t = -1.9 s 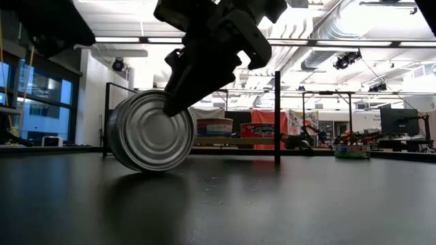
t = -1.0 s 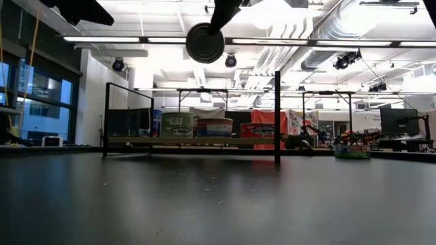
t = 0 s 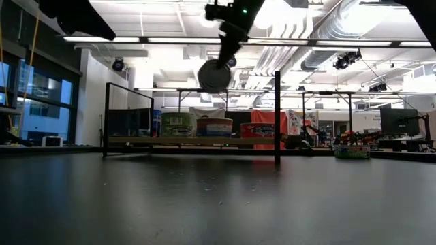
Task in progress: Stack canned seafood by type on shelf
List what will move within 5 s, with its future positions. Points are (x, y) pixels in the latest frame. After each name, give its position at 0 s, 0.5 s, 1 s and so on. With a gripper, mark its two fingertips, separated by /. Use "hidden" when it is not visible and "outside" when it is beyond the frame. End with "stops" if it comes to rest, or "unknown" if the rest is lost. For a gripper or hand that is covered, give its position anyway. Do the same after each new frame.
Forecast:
silver can with pale label: (214, 76) (222, 97) (191, 85) (168, 85) (159, 102) (151, 120) (147, 122) (144, 124) (145, 125) (146, 129) (147, 129)
left gripper: (115, 36)/(112, 39) (125, 61)/(122, 64) (115, 40)/(112, 43) (108, 30)/(105, 33) (106, 36)/(103, 39) (104, 42)/(102, 45) (103, 44)/(100, 46) (102, 45)/(99, 48) (101, 47)/(98, 50) (101, 47)/(98, 50) (121, 71)/(118, 73)
right gripper: (219, 68)/(218, 64) (227, 88)/(226, 84) (197, 78)/(196, 74) (174, 81)/(175, 75) (164, 104)/(167, 93) (154, 127)/(159, 110) (153, 128)/(157, 110) (153, 129)/(155, 109) (157, 129)/(157, 103) (164, 128)/(166, 108) (229, 119)/(227, 101)

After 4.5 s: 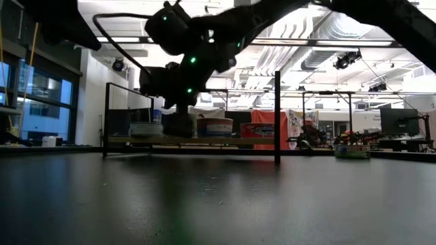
red, white and blue can: (215, 128) (216, 128) (218, 128) (219, 128) (218, 128) (217, 128) (213, 128) (206, 127) stops
red seafood can: (258, 131) (260, 131) (262, 131) (264, 131) (263, 131) (262, 131) (258, 130) (250, 130) (247, 129) stops
left gripper: (101, 47)/(98, 50) (121, 71)/(118, 73) (142, 95)/(138, 97) (158, 116)/(155, 118) (157, 120)/(153, 122) (154, 121)/(151, 122) (152, 121)/(147, 122) (149, 121)/(144, 122) (144, 106)/(141, 108) (139, 116)/(136, 117) (139, 124)/(135, 125)
right gripper: (164, 128)/(166, 108) (229, 119)/(227, 101) (294, 110)/(288, 95) (342, 102)/(333, 90) (334, 101)/(323, 90) (331, 100)/(320, 89) (327, 99)/(315, 87) (322, 98)/(308, 85) (319, 98)/(305, 84) (316, 97)/(301, 84) (312, 95)/(296, 82)

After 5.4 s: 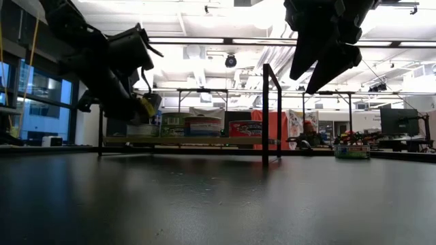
green Bumble Bee tuna can: (352, 152) (352, 152) (352, 152) (352, 152) (352, 152) (378, 155) (326, 157) (252, 159) (209, 160) stops
left gripper: (140, 124)/(136, 125) (155, 91)/(152, 93) (162, 2)/(158, 5) outside outside outside outside outside (183, 100)/(179, 105) (187, 117)/(183, 122) (191, 135)/(187, 138)
right gripper: (309, 94)/(293, 80) (411, 105)/(407, 101) (364, 132)/(361, 131) (356, 141)/(354, 140) (354, 145)/(351, 144) (380, 145)/(376, 144) (339, 125)/(335, 124) (281, 101)/(277, 98) (248, 100)/(244, 97) (254, 135)/(250, 131) (261, 170)/(256, 166)

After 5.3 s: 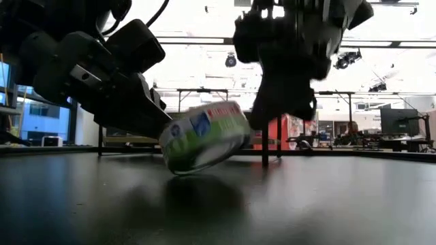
green Bumble Bee tuna can: (205, 137) (204, 132) (224, 133) (233, 134) (225, 135) (219, 135) (216, 135) (227, 134) (242, 133) (271, 133) (288, 134)
left gripper: (178, 129)/(174, 139) (149, 164)/(144, 169) (125, 127)/(121, 132) (140, 81)/(135, 91) (199, 55)/(193, 83) (238, 33)/(224, 77) (246, 16)/(218, 74) (231, 29)/(207, 75) (209, 51)/(196, 77) (222, 23)/(217, 28) (296, 63)/(260, 88)
right gripper: (255, 130)/(251, 125) (225, 70)/(220, 65) (222, 65)/(220, 55) (242, 83)/(239, 71) (281, 75)/(271, 71) (313, 73)/(299, 72) (333, 80)/(324, 77) (339, 79)/(331, 76) (342, 76)/(333, 73) (349, 61)/(345, 59) (360, 59)/(358, 55)

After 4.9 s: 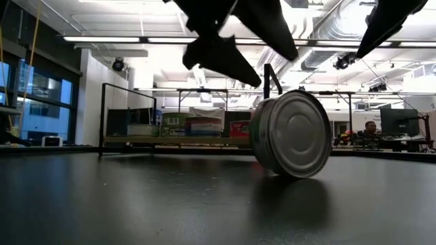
green Bumble Bee tuna can: (291, 134) (278, 133) (266, 133) (227, 111) (145, 56) (140, 93) (135, 104) (141, 113) (144, 115) stops
left gripper: (295, 60)/(259, 86) (302, 78)/(265, 97) (288, 106)/(247, 113) (242, 102)/(205, 103) (151, 49)/(129, 54) (143, 84)/(133, 97) (138, 97)/(128, 110) (141, 104)/(134, 121) (144, 106)/(137, 122) (150, 107)/(138, 122) (151, 107)/(140, 122)
right gripper: (360, 59)/(357, 55) (364, 60)/(360, 56) (362, 60)/(359, 56) (358, 59)/(356, 52) (352, 56)/(350, 44) (350, 55)/(343, 42) (348, 55)/(339, 40) (348, 54)/(339, 40) (347, 54)/(337, 39) stops

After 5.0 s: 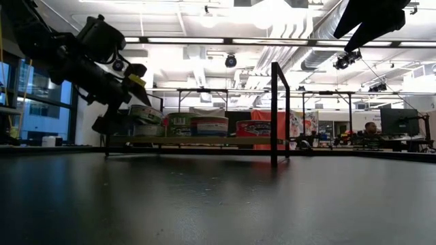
silver can with pale label: (149, 130) (153, 131) (155, 131) (160, 131) (167, 131) hidden hidden hidden hidden hidden hidden
green Bumble Bee tuna can: (146, 114) (151, 114) (155, 113) (160, 115) (167, 126) (170, 130) (174, 131) stops
wooden shelf with black frame: (197, 121) (200, 121) (203, 121) (208, 121) (214, 121) (216, 121) stops
green can with barcode: (183, 125) (186, 125) (189, 125) (194, 125) (201, 125) (203, 125) (206, 125) stops
red, white and blue can: (209, 127) (213, 127) (216, 127) (221, 127) (227, 127) (229, 127) (233, 127) stops
red seafood can: (255, 129) (259, 129) (261, 129) (268, 129) (276, 129) (278, 129) (282, 129) stops
left gripper: (151, 107)/(140, 122) (158, 97)/(148, 120) (162, 95)/(155, 120) (165, 97)/(159, 120) (165, 108)/(147, 125) (169, 105)/(149, 123) (173, 99)/(154, 110) (171, 101)/(157, 106) (178, 108)/(168, 113) (179, 113)/(174, 116) (178, 118)/(173, 119)
right gripper: (345, 52)/(335, 37) (345, 52)/(335, 37) (345, 51)/(334, 37) (344, 51)/(333, 37) (343, 51)/(332, 37) (342, 52)/(330, 39) (338, 50)/(324, 34) (332, 45)/(317, 27) (329, 45)/(314, 25) (328, 46)/(312, 26) (327, 47)/(311, 27)

